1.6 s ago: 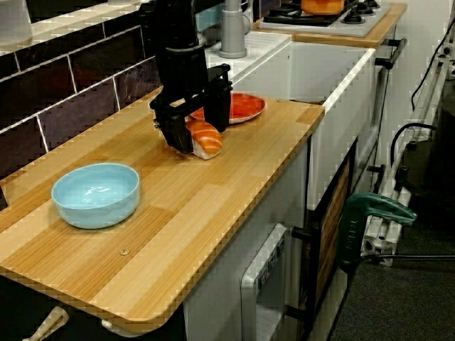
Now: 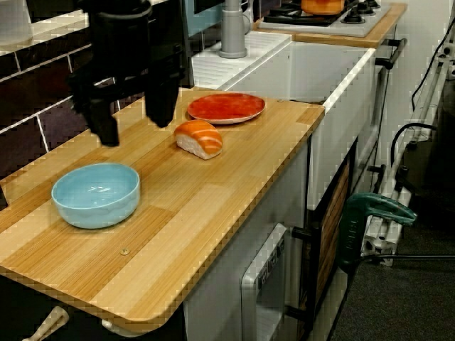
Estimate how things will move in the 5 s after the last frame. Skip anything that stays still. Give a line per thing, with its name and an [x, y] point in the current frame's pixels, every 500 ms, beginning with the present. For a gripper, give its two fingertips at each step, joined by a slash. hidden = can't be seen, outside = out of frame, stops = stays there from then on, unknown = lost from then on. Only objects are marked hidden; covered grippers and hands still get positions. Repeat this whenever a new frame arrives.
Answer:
light blue bowl: [96, 195] [96, 195] [96, 195] [99, 194] [105, 191] [116, 181] [146, 145] [176, 110] [207, 74] [203, 90] [199, 106]
toy salmon sushi: [199, 139] [199, 139] [199, 139] [199, 139] [199, 139] [199, 139] [199, 139] [199, 139] [199, 139] [194, 142] [190, 146]
black robot gripper: [110, 144]/[163, 125] [112, 168]/[164, 150] [113, 192]/[165, 175] [121, 195]/[163, 182] [132, 185]/[160, 179] [146, 171]/[162, 169] [174, 137]/[190, 136] [201, 102]/[218, 104] [229, 68]/[245, 71] [224, 84]/[240, 86] [219, 100]/[235, 102]

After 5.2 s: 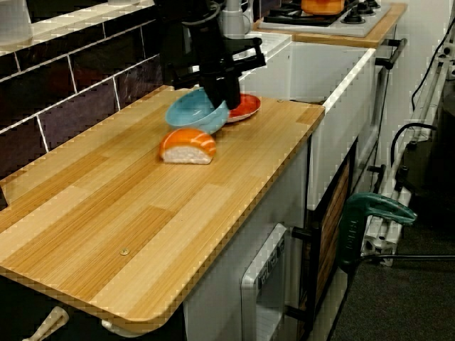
light blue bowl: [198, 112] [153, 138] [109, 163] [93, 190] [95, 197] stops
toy salmon sushi: [188, 147] [185, 150] [183, 153] [182, 154] [182, 154] [182, 154] [182, 154] [182, 154] [188, 147] [195, 139] [202, 131]
black robot gripper: [218, 107]/[233, 108] [177, 131]/[195, 131] [137, 155]/[156, 154] [124, 183]/[142, 182] [128, 175]/[160, 170] [133, 158]/[181, 147] [141, 154]/[198, 141] [151, 170]/[208, 160] [159, 168]/[213, 159] [166, 161]/[217, 152] [173, 154]/[220, 146]

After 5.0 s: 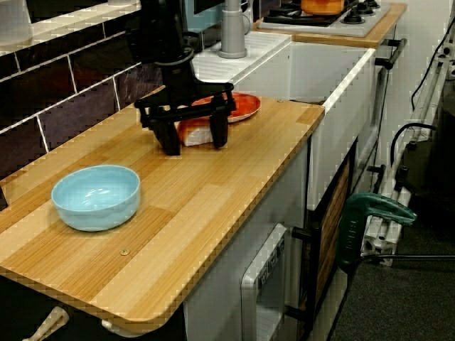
toy salmon sushi: [202, 131] [208, 128] [213, 125] stops
black robot gripper: [173, 154]/[220, 146] [173, 144]/[221, 134] [173, 135]/[222, 123] [175, 121]/[217, 105] [179, 105]/[210, 84] [183, 93]/[203, 69] [185, 102]/[200, 78] [187, 110]/[198, 87] [194, 118]/[203, 96] [202, 127]/[211, 104] [211, 135]/[218, 112]

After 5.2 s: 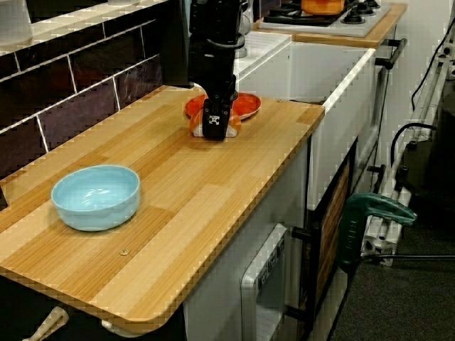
toy salmon sushi: [215, 122] [198, 108] [180, 94] [168, 99] [159, 115] [153, 130] [155, 139] [156, 147] [155, 150] [153, 150] [158, 142]
black robot gripper: [214, 139]/[221, 116] [190, 125]/[207, 105] [167, 112]/[192, 95] [152, 117]/[183, 101] [145, 132]/[176, 117] [139, 146]/[172, 130] [139, 152]/[176, 132] [140, 157]/[180, 134] [140, 161]/[177, 139] [140, 164]/[172, 145] [145, 158]/[176, 140]

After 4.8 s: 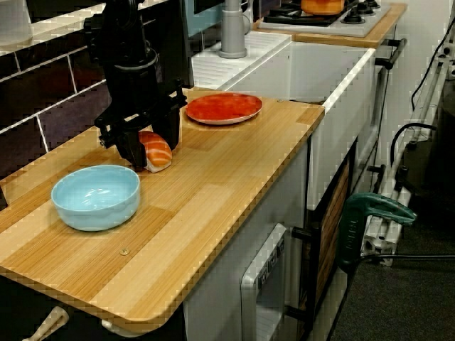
light blue bowl: [96, 198] [96, 198] [96, 198] [96, 198] [96, 198] [96, 198] [96, 198] [96, 198] [96, 198] [96, 198] [105, 195]
toy salmon sushi: [152, 151] [167, 130] [186, 113] [210, 102] [235, 91] [234, 96] [233, 102] stops
black robot gripper: [139, 166]/[169, 148] [154, 145]/[186, 128] [173, 127]/[205, 112] [197, 113]/[228, 103] [220, 99]/[251, 94] [214, 101]/[249, 94] [207, 102]/[247, 93] [171, 112]/[217, 102] [134, 149]/[188, 138] [111, 184]/[168, 170] [116, 198]/[162, 185]

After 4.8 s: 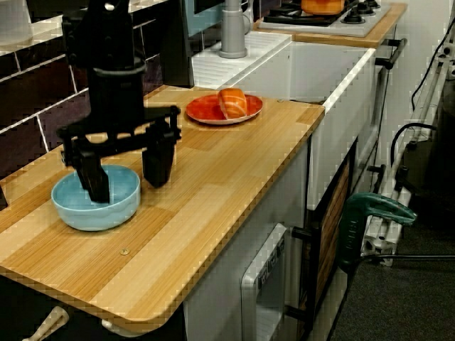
light blue bowl: [96, 198] [118, 191] [150, 176] [197, 149] [207, 144] [208, 145] [208, 145] [206, 145] [201, 145] [197, 146] [194, 146]
black robot gripper: [101, 202]/[157, 185] [138, 191]/[170, 185] [178, 175]/[196, 175] [222, 149]/[238, 151] [228, 145]/[249, 143] [220, 143]/[249, 137] [196, 132]/[237, 121] [175, 136]/[221, 122] [157, 151]/[203, 133] [139, 165]/[185, 145] [128, 174]/[174, 151]

